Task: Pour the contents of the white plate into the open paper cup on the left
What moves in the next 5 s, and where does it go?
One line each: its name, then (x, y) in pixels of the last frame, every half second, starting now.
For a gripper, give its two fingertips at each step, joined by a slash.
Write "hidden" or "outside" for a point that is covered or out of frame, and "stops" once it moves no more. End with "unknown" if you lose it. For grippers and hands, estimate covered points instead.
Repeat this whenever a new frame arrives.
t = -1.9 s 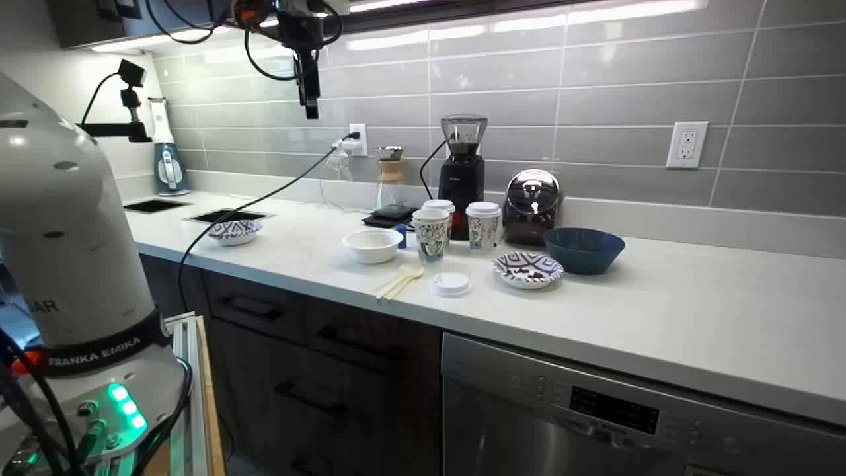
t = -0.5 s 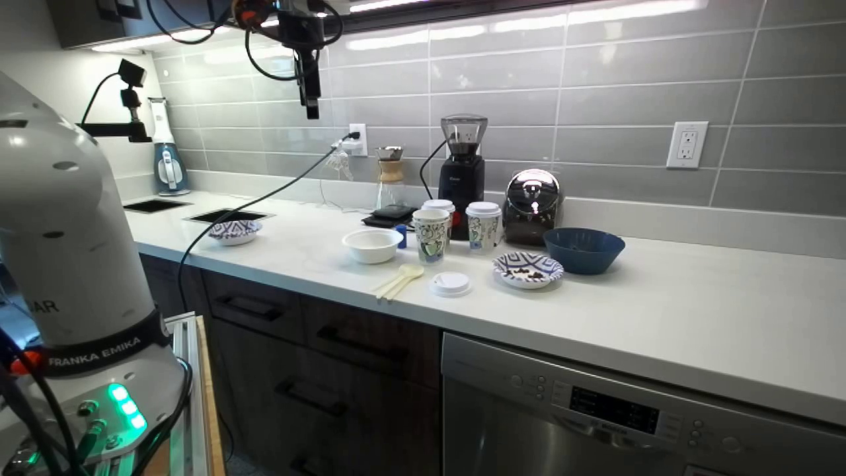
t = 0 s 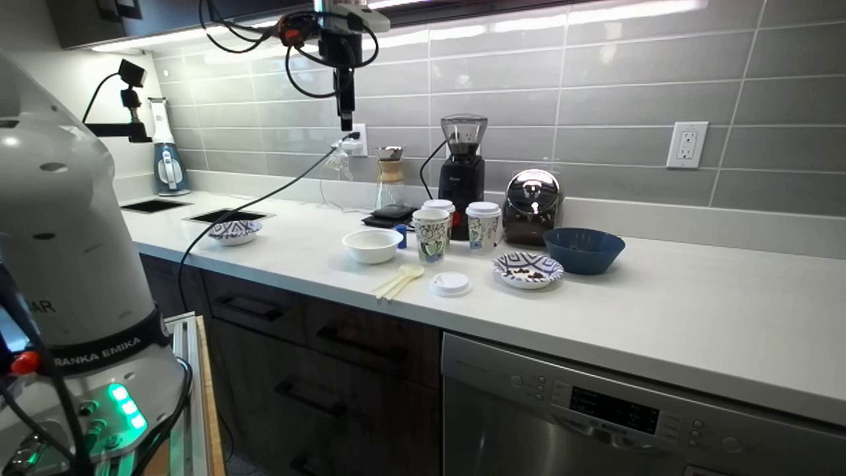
gripper: (345, 129)/(341, 115) (379, 128)/(377, 113) (399, 130)/(396, 112) (401, 130)/(398, 112) (443, 151)/(441, 129) (486, 192)/(485, 167) (508, 224)/(507, 198) (513, 231)/(509, 205) (528, 261)/(510, 234) (544, 274)/(519, 248) (543, 284)/(528, 268)

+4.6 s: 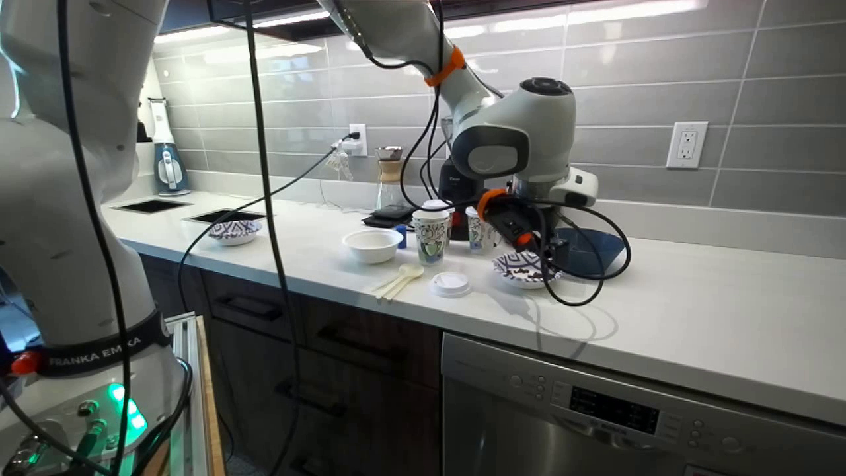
white plate with blue pattern: (527, 270) (527, 270) (526, 271) (523, 260) (524, 226) (505, 194) (482, 184) (461, 184) (440, 183) (446, 181) (457, 185)
gripper: (546, 277)/(521, 252) (542, 285)/(529, 271) (537, 286)/(535, 283) (534, 272)/(533, 271) (535, 228)/(534, 227) (522, 189)/(522, 188) (483, 180)/(482, 179) (451, 175)/(450, 175) (450, 175)/(449, 174) (456, 171)/(455, 171) (468, 176)/(467, 176)

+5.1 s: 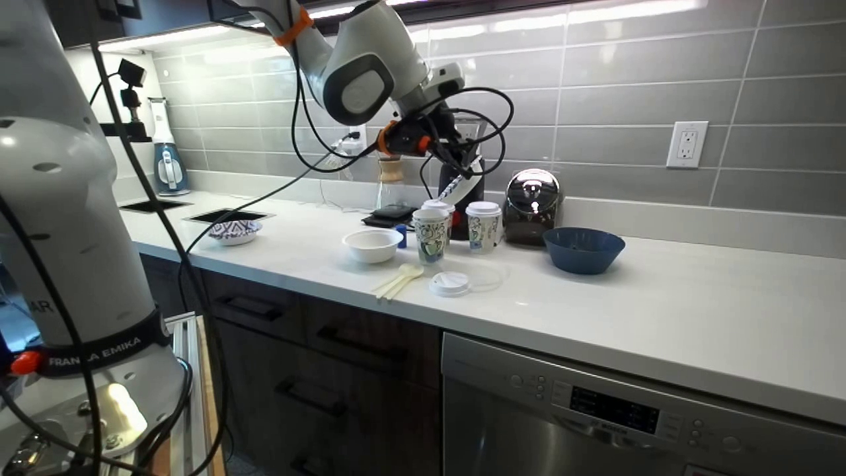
white plate with blue pattern: (459, 185) (452, 183) (445, 181) (445, 180) (446, 182) (444, 182) (444, 178) (445, 178) (446, 177) (441, 176) (437, 174)
gripper: (469, 176)/(468, 176) (468, 175)/(467, 175) (460, 169)/(459, 169) (455, 165)/(454, 165) (456, 167)/(455, 167) (454, 165)/(453, 166) (455, 162)/(453, 163) (455, 163)/(454, 163) (456, 159)/(454, 160) (450, 161)/(449, 162) (446, 155)/(445, 156)

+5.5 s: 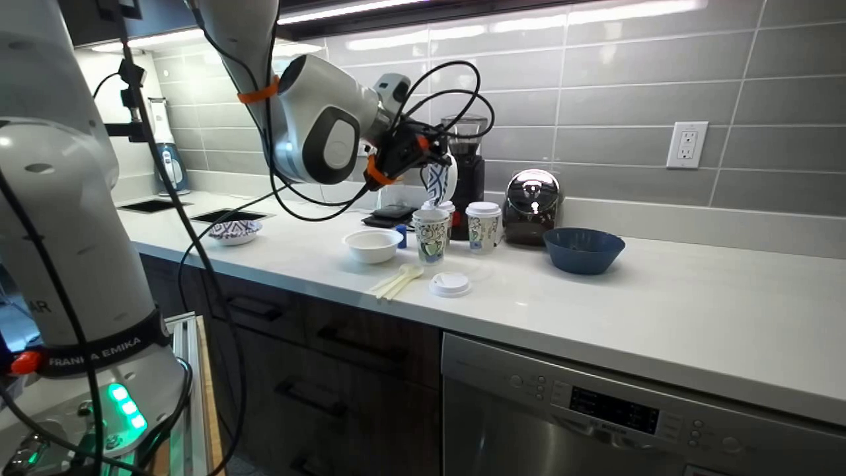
white plate with blue pattern: (439, 180) (438, 180) (437, 180) (436, 178) (435, 171) (435, 169) (436, 168) (444, 167) (452, 165) (465, 166) (488, 184)
gripper: (449, 162)/(448, 163) (449, 166)/(447, 167) (448, 164)/(447, 165) (443, 159)/(442, 160) (442, 154)/(441, 155) (439, 146)/(438, 147) (440, 144)/(439, 145) (439, 143)/(439, 144) (441, 143)/(440, 144) (469, 144)/(468, 145) (496, 164)/(495, 165)

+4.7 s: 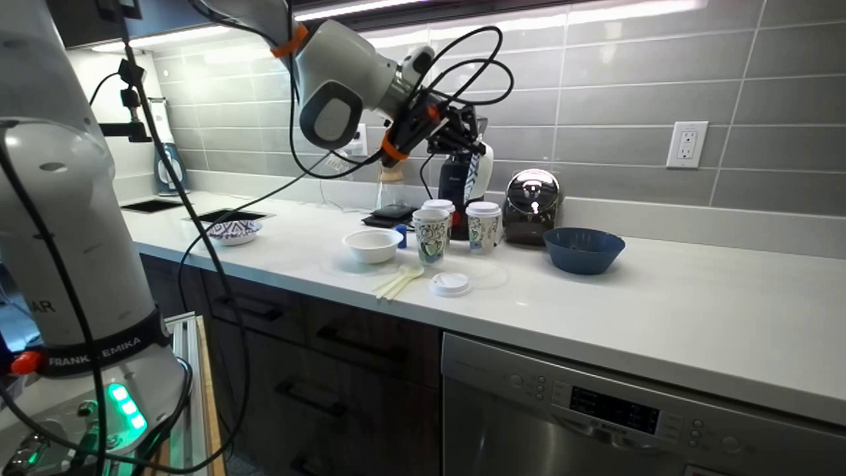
white plate with blue pattern: (478, 172) (496, 194) (500, 209) (485, 195) (470, 182) (433, 176) (389, 177) (366, 195) (351, 212) (359, 225) (366, 231)
gripper: (483, 152)/(482, 153) (504, 181)/(503, 181) (514, 196)/(512, 196) (505, 175)/(504, 175) (482, 181)/(481, 180) (449, 179)/(448, 178) (402, 183)/(402, 182) (366, 201)/(365, 200) (363, 214)/(362, 213) (368, 230)/(367, 229) (371, 236)/(370, 233)

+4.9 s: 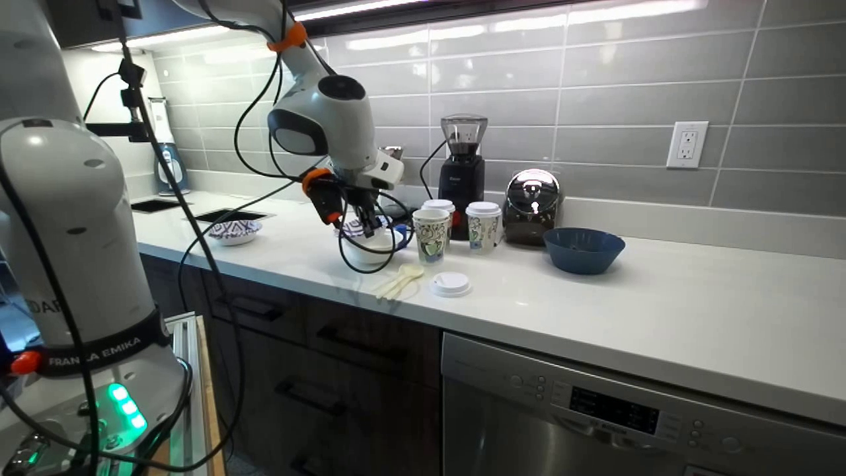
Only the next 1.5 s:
gripper: (369, 235)/(368, 234) (384, 233)/(375, 222) (402, 215)/(377, 199) (423, 146)/(388, 135)

